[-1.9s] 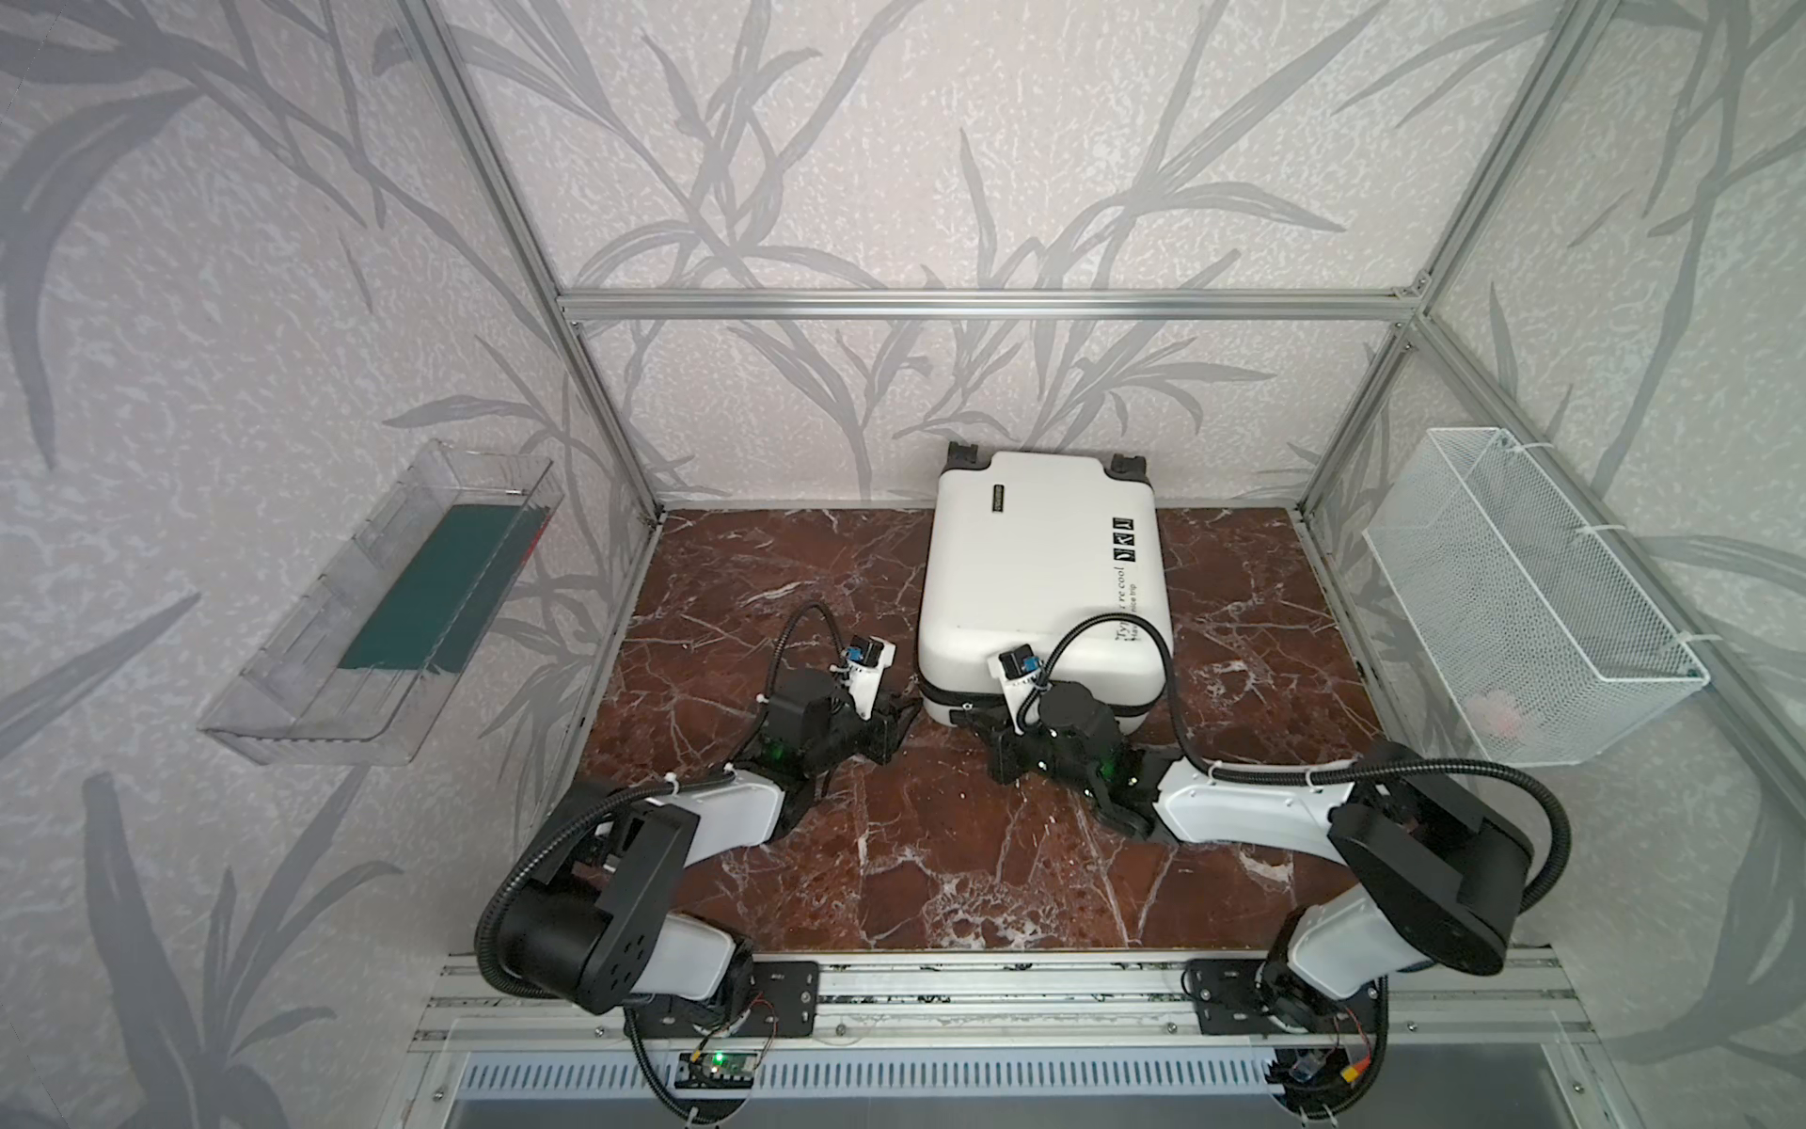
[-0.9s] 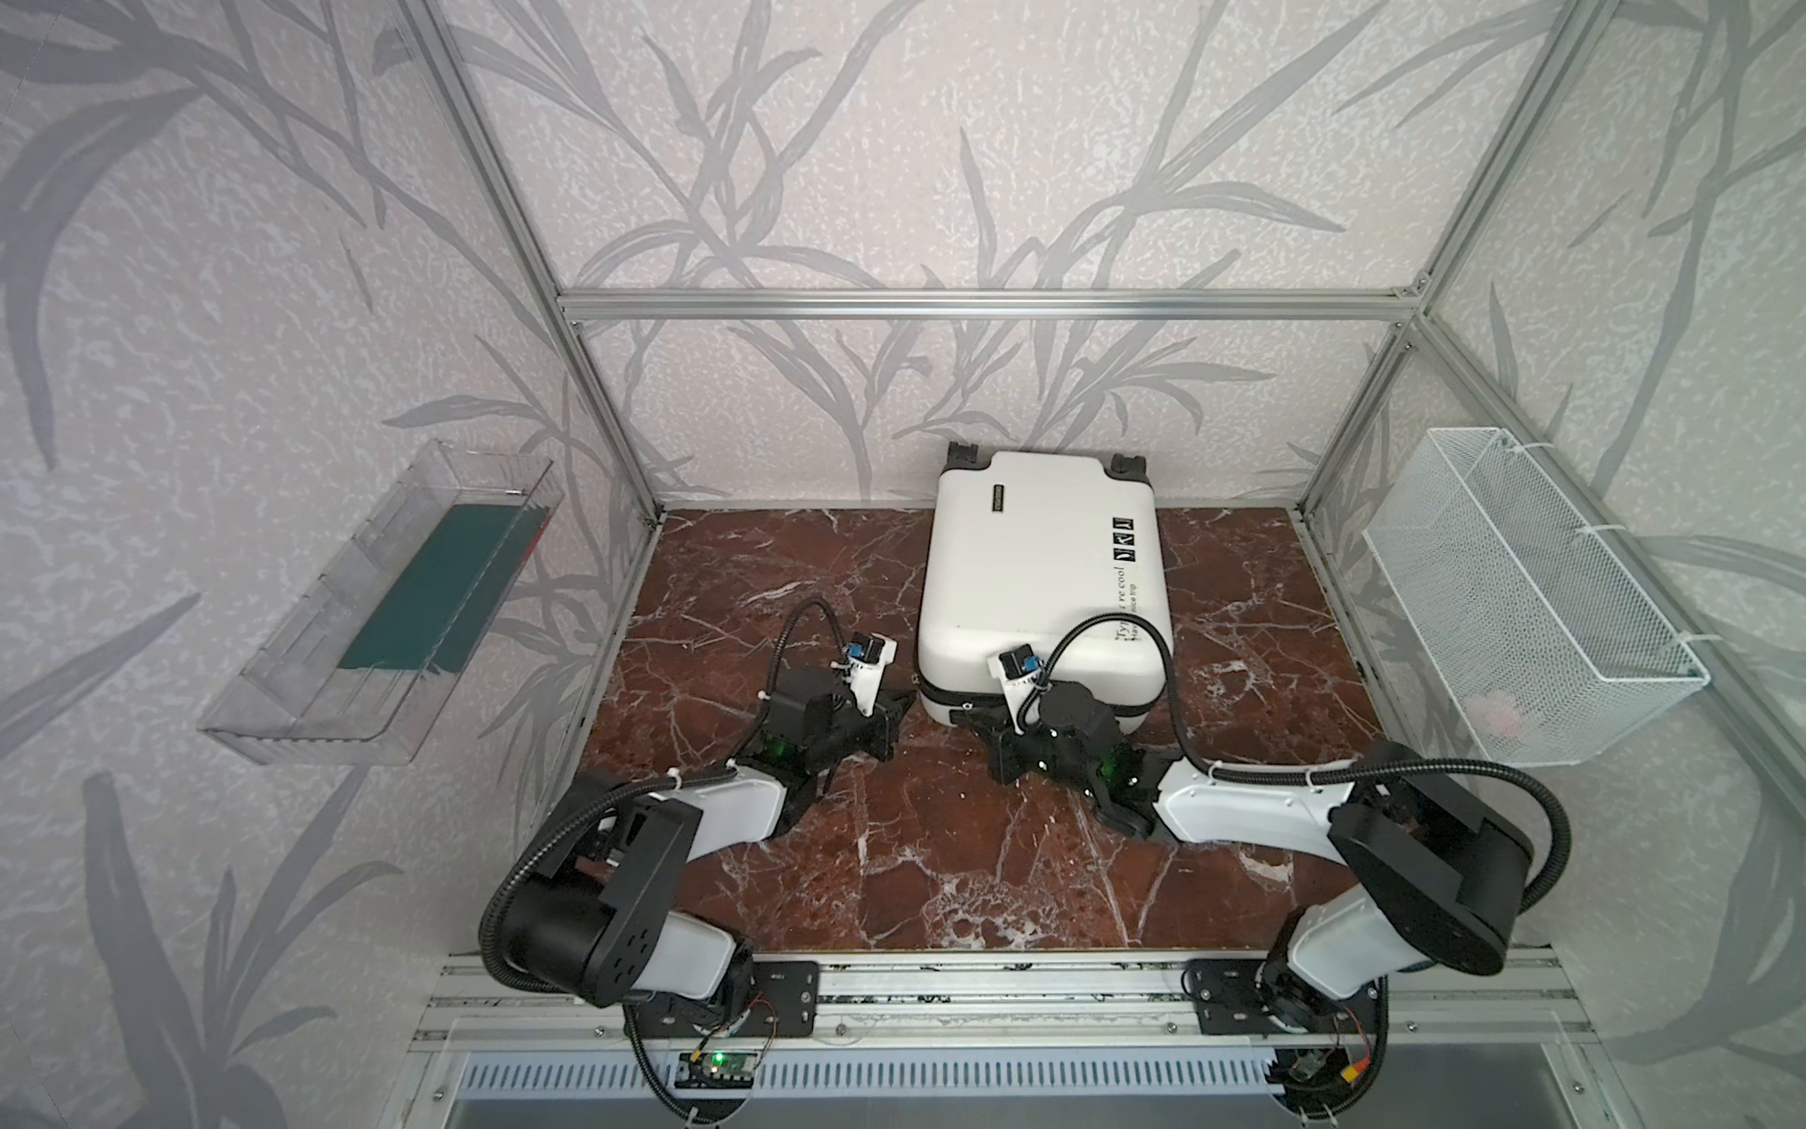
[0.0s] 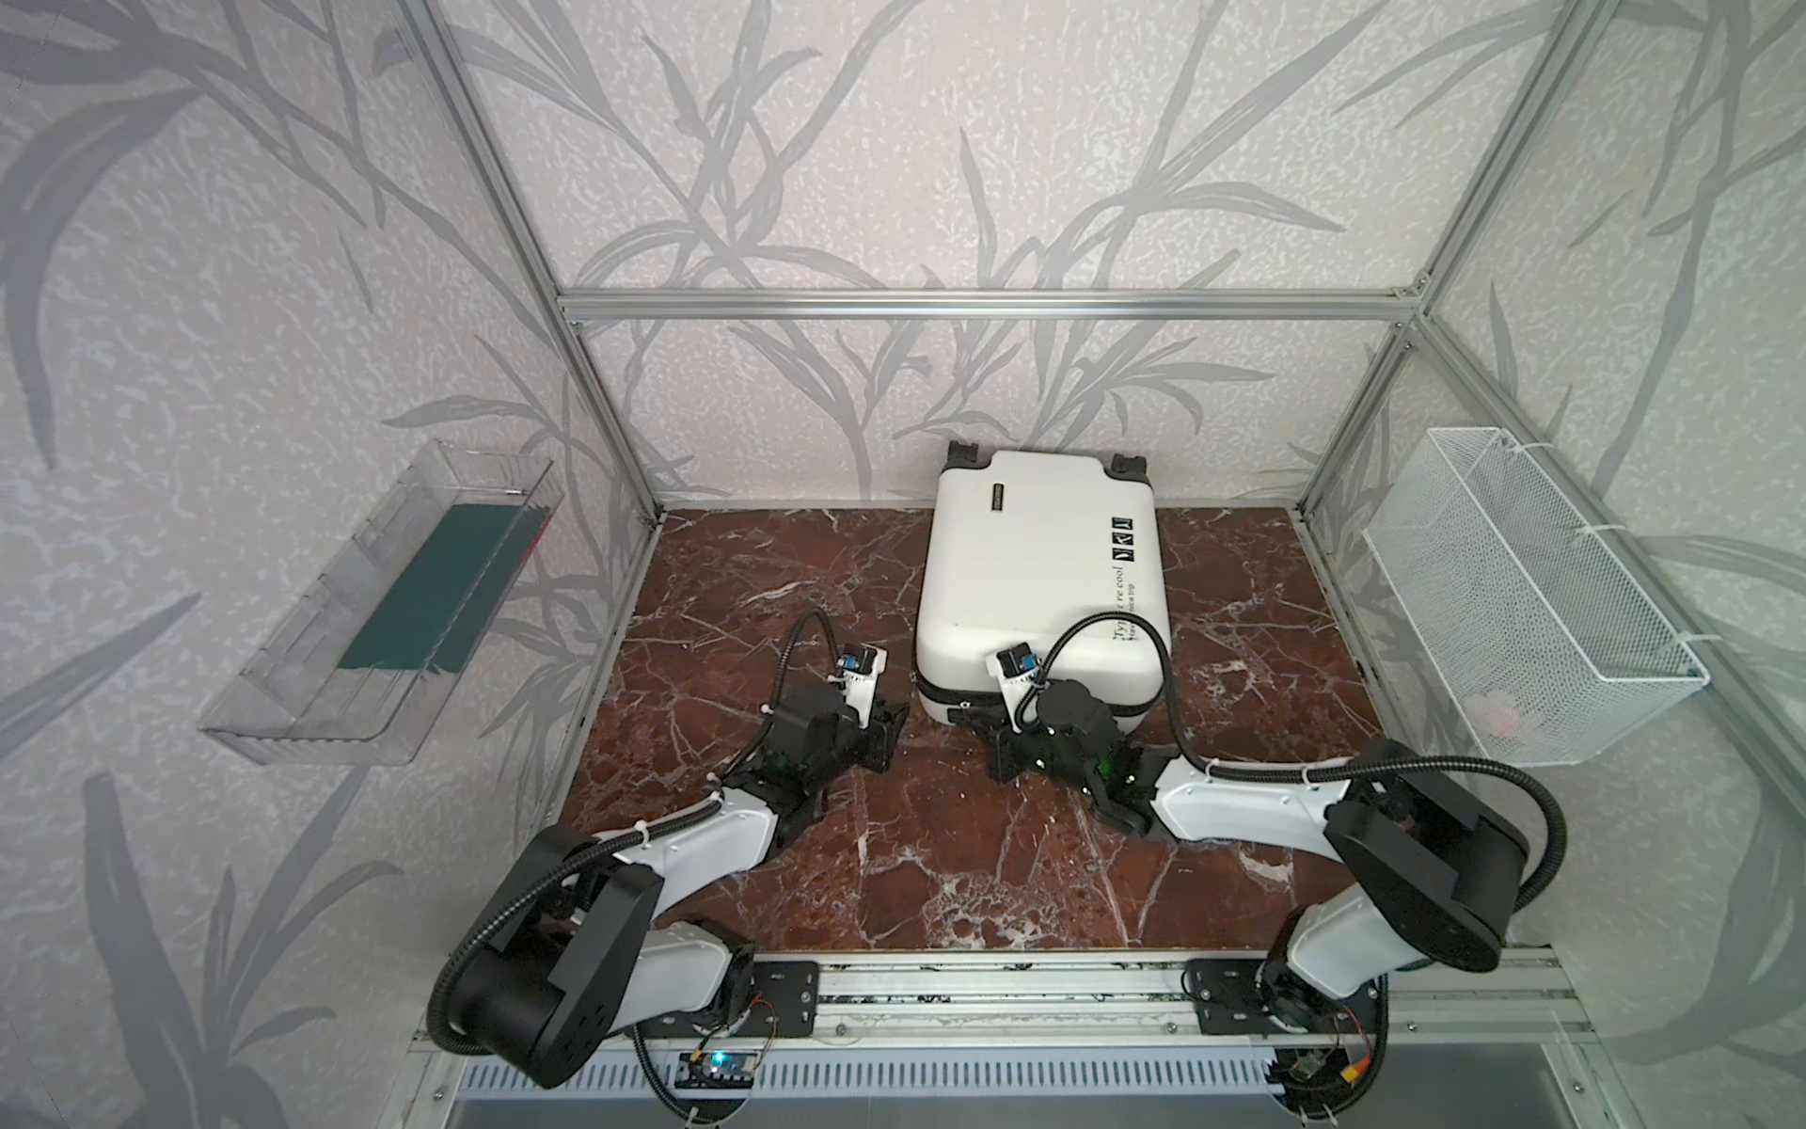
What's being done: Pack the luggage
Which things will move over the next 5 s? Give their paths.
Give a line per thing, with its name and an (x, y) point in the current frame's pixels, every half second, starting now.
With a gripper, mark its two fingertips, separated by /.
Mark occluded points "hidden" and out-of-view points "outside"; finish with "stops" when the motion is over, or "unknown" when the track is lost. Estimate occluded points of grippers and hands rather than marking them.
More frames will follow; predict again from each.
left gripper: (895, 700)/(911, 706) (899, 694)/(914, 700) (903, 688)/(917, 694) (906, 686)/(917, 692) (909, 689)/(920, 694) (909, 690)/(920, 696) (903, 693)/(916, 699) (908, 702)/(920, 708) (922, 712)/(933, 718) stops

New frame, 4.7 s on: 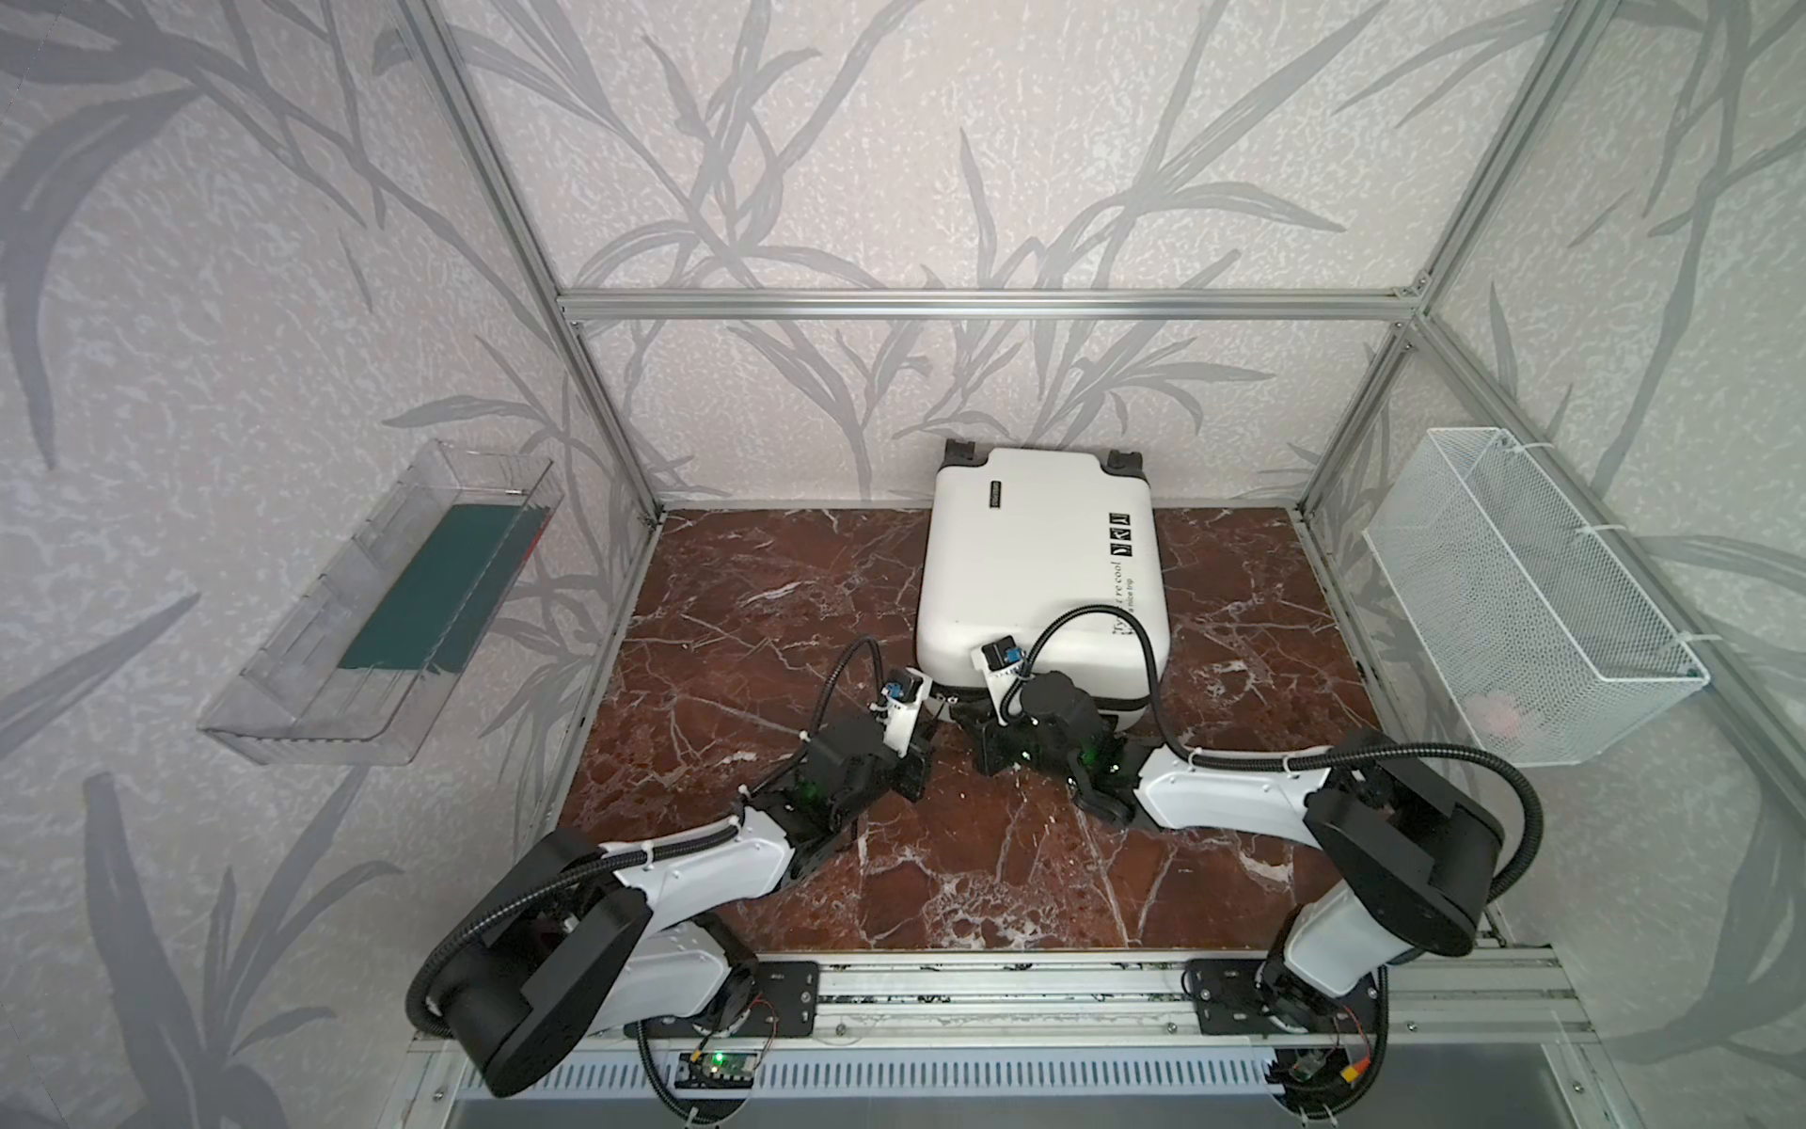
left gripper: (928, 717)/(940, 723) (935, 717)/(948, 723) (940, 717)/(954, 723) (927, 731)/(952, 717) (888, 723)/(913, 703) (806, 690)/(823, 684) (759, 666)/(776, 660) (773, 666)/(787, 660) stops
right gripper: (948, 703)/(948, 714) (958, 706)/(958, 717) (974, 706)/(974, 720) (1065, 669)/(1076, 709) (1144, 659)/(1151, 704) (1199, 681)/(1188, 707) (1225, 672)/(1219, 697) (1211, 672)/(1205, 697) (1202, 672)/(1194, 697) (1179, 672)/(1174, 697) (1177, 672)/(1171, 697)

